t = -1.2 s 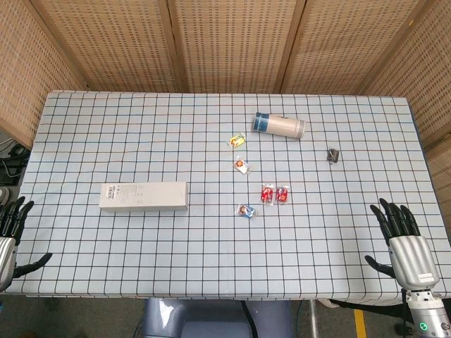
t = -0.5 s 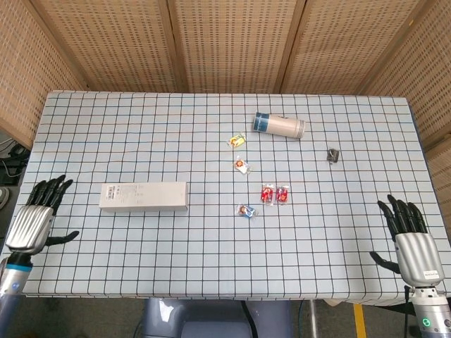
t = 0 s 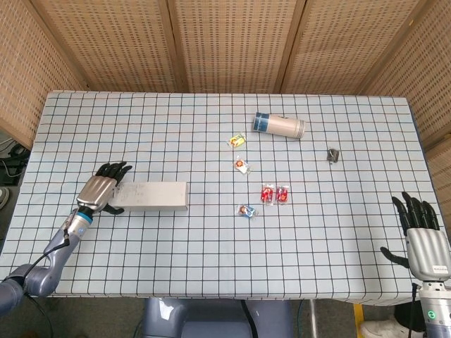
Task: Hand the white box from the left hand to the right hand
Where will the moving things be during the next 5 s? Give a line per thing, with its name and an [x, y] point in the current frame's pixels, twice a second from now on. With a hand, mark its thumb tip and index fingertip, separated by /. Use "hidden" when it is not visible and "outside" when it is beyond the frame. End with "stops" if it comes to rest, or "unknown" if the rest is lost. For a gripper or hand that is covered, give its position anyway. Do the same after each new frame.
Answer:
long white box: [144, 196] [147, 191] [167, 181] [220, 182] [252, 185] [269, 187] [273, 187] [271, 186] [271, 183] [273, 182] [271, 186]
left robot hand: [123, 210]/[132, 166] [129, 206]/[135, 175] [147, 198]/[152, 165] [195, 197]/[204, 163] [226, 199]/[235, 166] [245, 201]/[252, 168] [248, 203]/[254, 168] [245, 202]/[251, 167] [239, 200]/[247, 158] [194, 193]/[199, 139] [137, 185]/[134, 130]
right robot hand: [381, 249]/[393, 196] [379, 248]/[388, 196] [360, 241]/[362, 189] [324, 224]/[314, 170] [309, 220]/[295, 166] [297, 218]/[283, 165] [279, 213]/[268, 162] [281, 204]/[273, 158] [285, 201]/[282, 164] [290, 201]/[288, 164] [288, 204]/[285, 168]

